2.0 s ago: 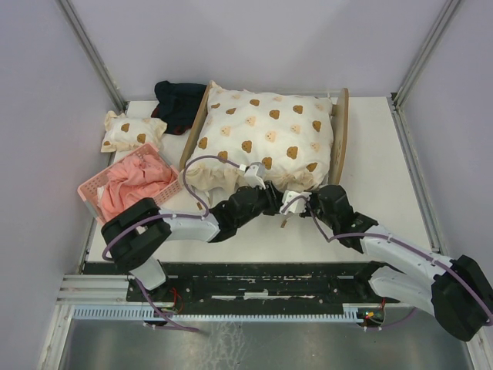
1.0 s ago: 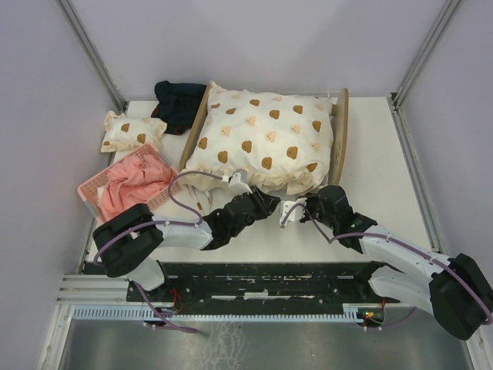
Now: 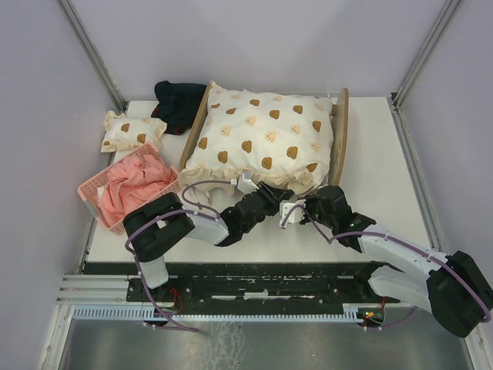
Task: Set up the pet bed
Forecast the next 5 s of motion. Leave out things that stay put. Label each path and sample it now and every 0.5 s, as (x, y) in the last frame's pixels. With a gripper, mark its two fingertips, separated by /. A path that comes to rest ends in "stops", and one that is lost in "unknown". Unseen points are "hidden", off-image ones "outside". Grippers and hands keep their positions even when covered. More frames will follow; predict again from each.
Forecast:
robot's left gripper: (290, 194)/(293, 191) (291, 196)/(294, 193) (290, 191)/(290, 191) (292, 187)/(292, 187) (292, 187)/(292, 187) (290, 195)/(290, 195) (288, 200)/(288, 200) (285, 195)/(285, 195) (280, 199)/(280, 199) (275, 195)/(275, 195) (274, 194)/(274, 194)
robot's right gripper: (304, 197)/(304, 197) (303, 197)/(303, 197) (303, 198)/(303, 198) (305, 203)/(306, 197) (304, 198)/(309, 193) (308, 213)/(311, 213) (305, 215)/(311, 216) (298, 215)/(305, 216) (296, 207)/(303, 208) (296, 208)/(298, 209) (296, 207)/(296, 207)

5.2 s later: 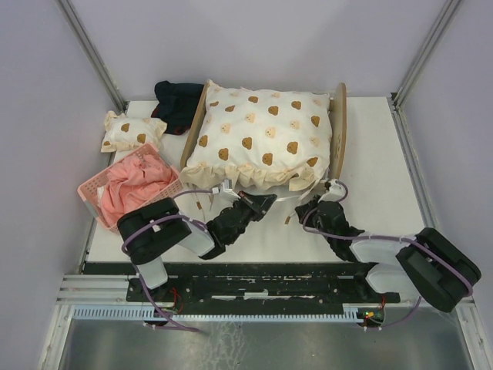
robot's left gripper: (276, 195)/(276, 195) (292, 171)/(292, 171) (299, 156)/(299, 156) (289, 141)/(289, 141) (283, 136)/(283, 136) (280, 134)/(280, 134) (281, 139)/(281, 139) (292, 219)/(292, 220) (295, 223)/(302, 231) (296, 208)/(307, 217) (304, 206)/(304, 206)
robot's right gripper: (297, 207)/(297, 207) (319, 202)/(319, 202) (330, 206)/(330, 206) (332, 202)/(332, 202) (334, 201)/(334, 201) (336, 199)/(336, 199) (335, 199)/(335, 199) (336, 205)/(336, 205) (332, 208)/(332, 208) (328, 209)/(328, 209) (332, 204)/(332, 204)

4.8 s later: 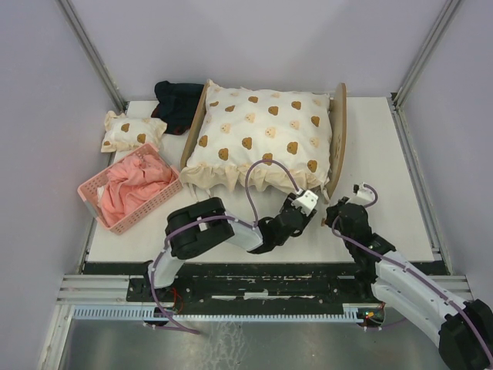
robot's left gripper: (298, 202)/(309, 210) (291, 204)/(291, 204) (285, 190)/(285, 190) (279, 201)/(291, 207) (258, 201)/(280, 210) (241, 186)/(263, 189) (253, 190)/(270, 194) (256, 195)/(272, 198) (252, 189)/(263, 190) (245, 189)/(257, 190) (219, 176)/(242, 176)
robot's right gripper: (329, 208)/(329, 208) (342, 198)/(342, 198) (349, 196)/(349, 196) (340, 195)/(349, 198) (330, 194)/(337, 198) (314, 190)/(318, 195) (309, 186)/(311, 191) (311, 185)/(312, 186) (326, 191)/(326, 191) (332, 195)/(332, 195) (339, 193)/(354, 195)

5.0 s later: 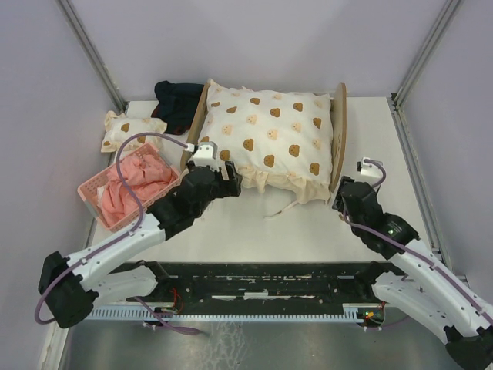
bear-print mattress with ties: (265, 141) (265, 141) (265, 141) (279, 143) (294, 145) (299, 146) stops
wooden pet bed frame: (267, 140) (267, 140) (267, 140) (282, 140) (300, 140) (305, 140) stops
small bear-print pillow: (132, 133) (132, 133) (132, 133) (132, 133) (132, 133) (132, 133) (132, 133) (131, 130) (141, 115) (181, 100) (240, 105)
robot's left gripper: (216, 175)/(240, 176) (174, 146)/(201, 142) (171, 145)/(195, 140) (195, 155)/(214, 151) (213, 162)/(235, 160) (175, 124)/(194, 120) (146, 115)/(161, 110) (136, 127)/(149, 122) (145, 124)/(145, 124) (173, 81)/(173, 81) (240, 102)/(240, 102)
robot's right gripper: (339, 193)/(355, 196) (331, 198)/(359, 199) (341, 198)/(369, 199) (345, 200)/(373, 201) (344, 202)/(371, 202) (331, 208)/(355, 207) (322, 212)/(347, 210) (319, 208)/(345, 205) (313, 206)/(338, 203) (314, 206)/(339, 202) (319, 202)/(345, 198)

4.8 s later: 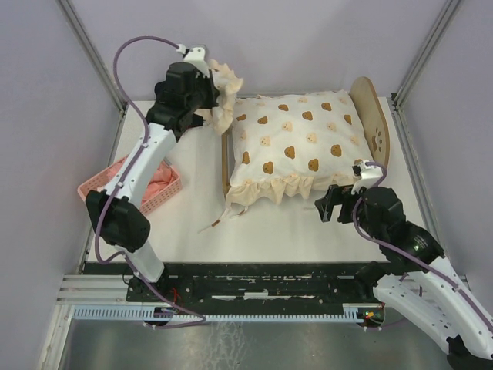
small bear-print pillow: (220, 96) (264, 117) (270, 129) (268, 129) (269, 129) (270, 128) (320, 113) (344, 115) (342, 119) (340, 124) (339, 124)
robot's left gripper: (216, 92)/(216, 92) (259, 114)/(260, 114) (247, 135)/(269, 141) (218, 159)/(240, 169) (204, 174)/(227, 185) stops
robot's right gripper: (316, 201)/(342, 197) (319, 202)/(345, 199) (315, 186)/(340, 184) (293, 146)/(306, 145) (269, 133)/(286, 128) (286, 127)/(286, 127) (331, 112)/(331, 112) (353, 115)/(353, 115) (353, 118)/(353, 118) (349, 121)/(365, 124) (337, 118)/(354, 120)

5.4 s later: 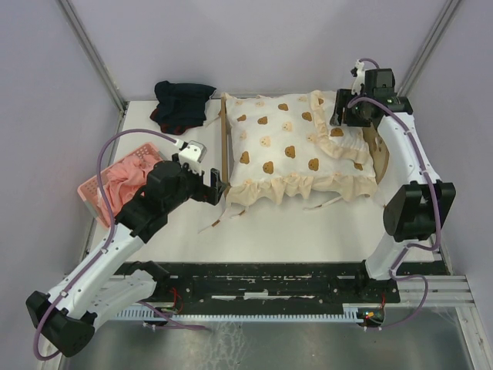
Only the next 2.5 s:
robot's left gripper: (202, 174)/(225, 184) (194, 172)/(219, 177) (182, 164)/(208, 167) (180, 174)/(204, 177) (181, 176)/(204, 179) (180, 172)/(204, 175)
robot's right gripper: (332, 122)/(349, 122) (325, 125)/(352, 125) (326, 174)/(351, 173) (326, 194)/(349, 195) (325, 195)/(348, 197) (326, 188)/(349, 190)

